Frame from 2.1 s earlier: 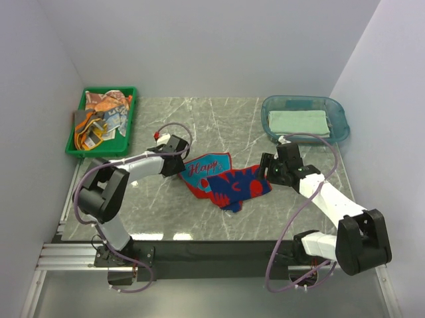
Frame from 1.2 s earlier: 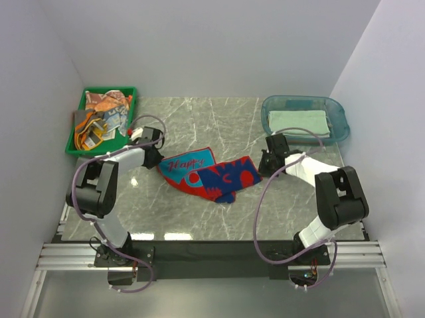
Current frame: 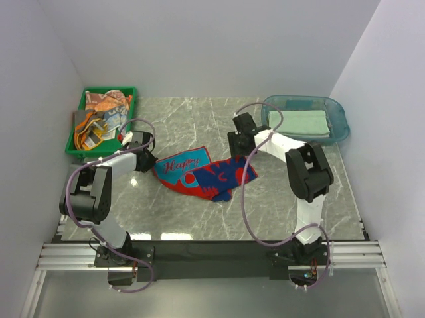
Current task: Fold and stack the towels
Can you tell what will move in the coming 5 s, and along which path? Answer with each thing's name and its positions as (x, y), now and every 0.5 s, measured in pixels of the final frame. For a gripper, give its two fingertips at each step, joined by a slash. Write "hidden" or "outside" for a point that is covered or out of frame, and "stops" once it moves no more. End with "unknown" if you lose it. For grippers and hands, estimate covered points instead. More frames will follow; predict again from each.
red and blue towel: (204, 174) (204, 174) (203, 170) (200, 165) (202, 174) (204, 183) (205, 190) (205, 189) (203, 183) stops
robot's left gripper: (152, 165)/(152, 165) (153, 165)/(153, 165) (150, 157)/(150, 157) (143, 152)/(143, 152) (136, 167)/(140, 162) (134, 148)/(146, 137) (185, 146)/(189, 145) (189, 145)/(192, 144) (188, 132)/(194, 129) (174, 134)/(190, 127) (160, 160)/(175, 155)
robot's right gripper: (234, 156)/(246, 154) (238, 156)/(238, 156) (247, 137)/(247, 137) (243, 196)/(244, 195) (244, 216)/(253, 213) (239, 194)/(250, 195) (237, 190)/(248, 191) (238, 195)/(248, 197) (239, 200)/(249, 202) (230, 187)/(241, 185) (218, 219)/(227, 214)

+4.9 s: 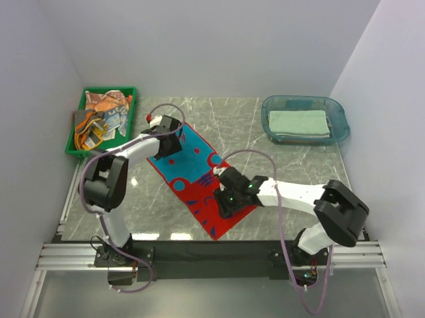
red and blue towel: (201, 181) (202, 184) (205, 185) (205, 185) (207, 186) (209, 188) stops
robot's left gripper: (161, 157)/(175, 151) (170, 150)/(185, 147) (174, 140)/(191, 137) (168, 140)/(182, 137) (168, 155)/(181, 151) (167, 164)/(183, 159) (173, 131)/(189, 127) (174, 134)/(189, 132) (175, 134)/(190, 132) (176, 134)/(191, 132) (180, 134)/(191, 134)
robot's right gripper: (220, 215)/(230, 210) (197, 233)/(205, 225) (201, 209)/(210, 203) (218, 162)/(222, 161) (225, 177)/(228, 176) (227, 176)/(238, 173) (236, 136)/(247, 136) (233, 133)/(242, 131) (234, 138)/(241, 137) (236, 138)/(236, 138) (236, 138)/(236, 138)

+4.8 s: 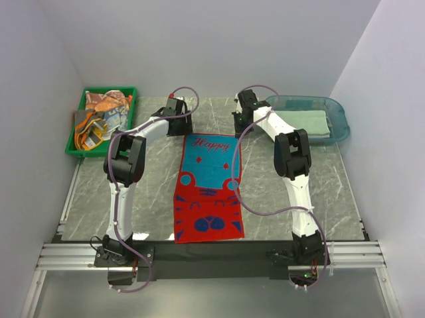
red and blue towel: (210, 189) (210, 189) (210, 189) (210, 189) (210, 188) (212, 156) (212, 156) (213, 159) (213, 163) (214, 171) (214, 174)
robot's left gripper: (178, 135)/(191, 134) (183, 132)/(193, 132) (185, 133)/(193, 134) (190, 136)/(192, 137) (187, 135)/(187, 135) (179, 106)/(179, 106) (178, 109)/(178, 109) (179, 122)/(179, 122) (178, 129)/(178, 129) (181, 162)/(181, 162) (182, 178)/(182, 178)
robot's right gripper: (236, 138)/(236, 138) (236, 138)/(236, 138) (236, 138)/(236, 138) (236, 138)/(236, 138) (238, 135)/(238, 135) (233, 95)/(233, 95) (235, 110)/(235, 110) (241, 115)/(241, 115) (243, 126)/(243, 126) (245, 156)/(245, 156) (242, 175)/(242, 175)

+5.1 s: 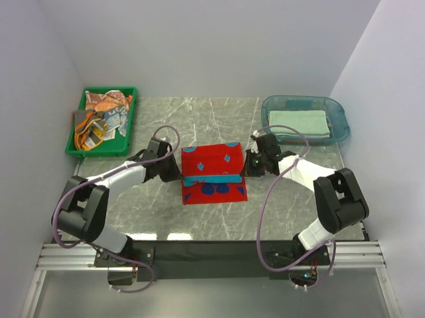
red and blue towel: (214, 174) (214, 174) (214, 174) (214, 176) (213, 177) (213, 178) (217, 181) (217, 182) (216, 182) (216, 183) (212, 188)
robot's left gripper: (182, 176)/(182, 176) (180, 164)/(180, 164) (184, 187)/(184, 187) (184, 186)/(184, 186) (182, 174)/(182, 174) (182, 193)/(182, 193) (171, 196)/(172, 196) (169, 189)/(182, 185) (184, 199)/(196, 198) (190, 204)/(191, 204) (181, 214)/(183, 213)
robot's right gripper: (242, 174)/(242, 174) (243, 165)/(243, 165) (246, 183)/(246, 183) (245, 185)/(245, 185) (247, 175)/(247, 175) (245, 196)/(245, 196) (249, 199)/(249, 199) (242, 206)/(249, 205) (242, 202)/(248, 201) (238, 204)/(241, 205) (244, 210)/(247, 210)

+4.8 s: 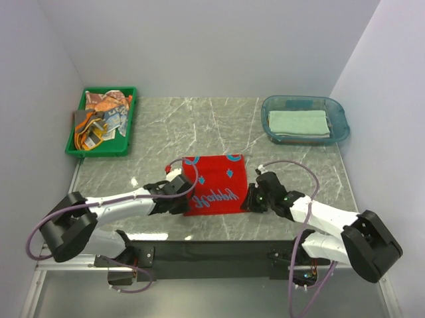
red and blue towel: (214, 185) (208, 192) stops
robot's left gripper: (186, 209)/(187, 209) (174, 208)/(189, 204) (182, 160)/(193, 153) (188, 168)/(195, 162) (183, 171)/(188, 165) (180, 170)/(189, 160) (181, 158)/(184, 156) (179, 171)/(180, 171) stops
robot's right gripper: (241, 207)/(244, 208) (238, 197)/(246, 199) (207, 151)/(219, 156) (204, 151)/(214, 158) (222, 151)/(229, 160) (229, 147)/(238, 153) (230, 139)/(239, 140) (230, 153)/(239, 152) (221, 163)/(229, 158) (227, 165)/(234, 159) (227, 165)/(231, 162)

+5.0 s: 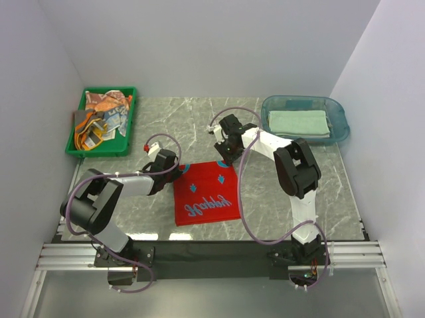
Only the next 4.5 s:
red and blue towel: (208, 193) (208, 193) (208, 193) (208, 193) (208, 193) (208, 193) (208, 193) (208, 193) (207, 192) (208, 182)
robot's left gripper: (180, 171)/(180, 170) (167, 170)/(178, 164) (169, 168)/(179, 166) (171, 166)/(176, 165) (171, 166)/(178, 165) (167, 163)/(177, 163) (169, 166)/(178, 167) (171, 166)/(178, 168) (178, 165)/(178, 165) (177, 155)/(177, 155)
robot's right gripper: (227, 165)/(230, 163) (228, 164)/(228, 164) (228, 164)/(228, 164) (228, 164)/(228, 164) (228, 164)/(228, 164) (228, 164)/(228, 164) (228, 164)/(228, 164) (228, 164)/(228, 164) (229, 164)/(229, 164) (233, 156)/(233, 156)

